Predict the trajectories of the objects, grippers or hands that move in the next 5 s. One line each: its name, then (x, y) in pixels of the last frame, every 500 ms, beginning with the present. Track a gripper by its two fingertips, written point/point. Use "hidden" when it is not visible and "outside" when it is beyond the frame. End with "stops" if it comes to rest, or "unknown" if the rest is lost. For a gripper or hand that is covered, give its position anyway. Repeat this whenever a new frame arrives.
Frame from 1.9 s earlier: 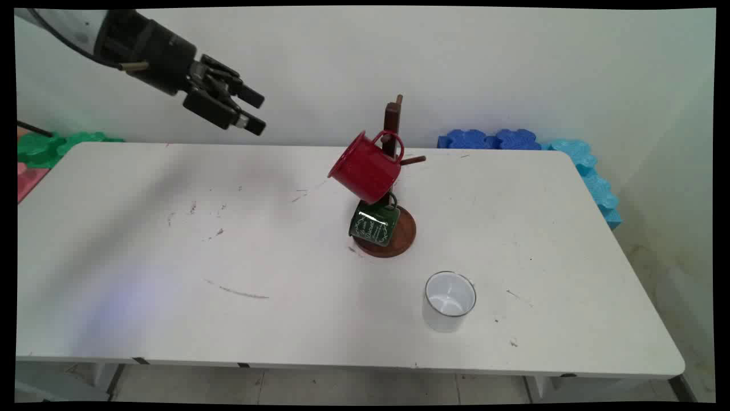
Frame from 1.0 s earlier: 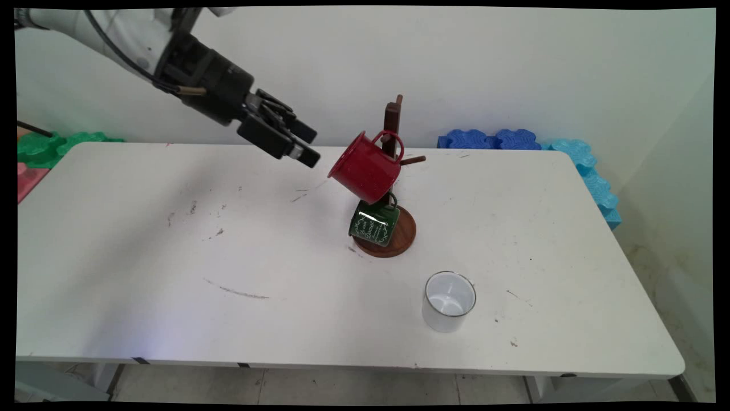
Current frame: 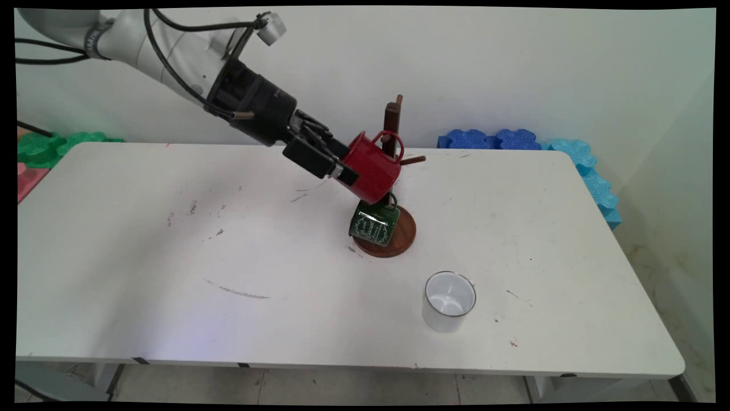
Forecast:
black robot gripper: (355, 180)/(350, 155) (355, 182)/(350, 156) (355, 184)/(350, 157) (355, 185)/(350, 157) (356, 185)/(351, 156) (358, 185)/(352, 154) (361, 186)/(355, 154) (367, 186)/(360, 155) (371, 188)/(363, 157) (376, 189)/(368, 161) (378, 185)/(373, 172)

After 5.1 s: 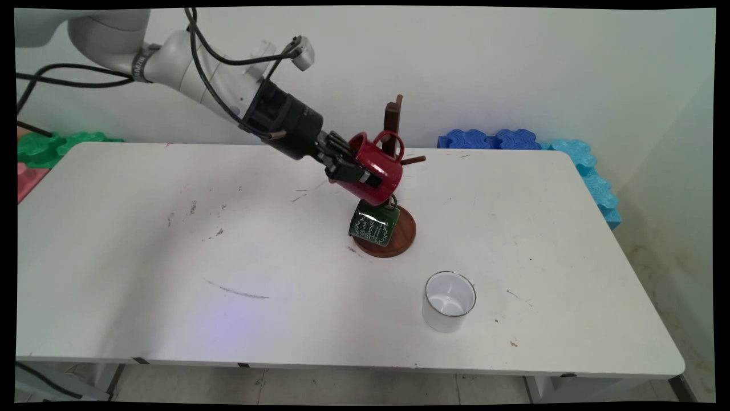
red mug: (370, 169) (376, 166) (377, 165) (379, 161) (376, 162) (376, 164) (367, 167) (344, 167) (311, 168) (291, 166) (285, 166)
black robot gripper: (379, 183)/(375, 176) (381, 182)/(377, 175) (382, 182)/(379, 175) (383, 178)/(380, 172) (380, 179)/(376, 172) (379, 183)/(375, 176) (369, 185)/(366, 179) (345, 187)/(342, 180) (311, 189)/(309, 181) (291, 188)/(291, 180) (285, 187)/(285, 179)

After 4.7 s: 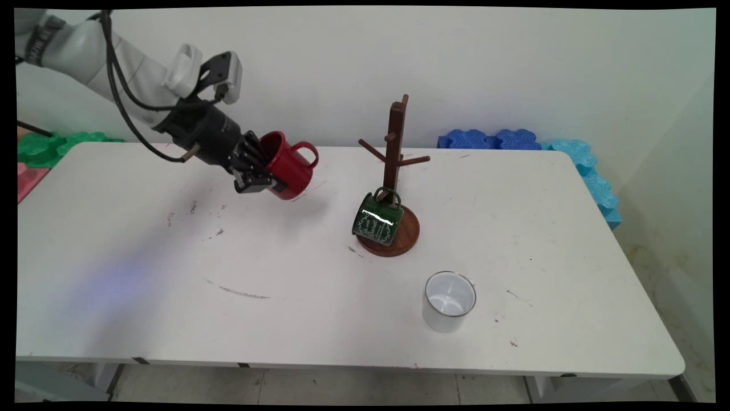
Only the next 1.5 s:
red mug: (285, 166) (284, 166) (285, 173) (287, 180)

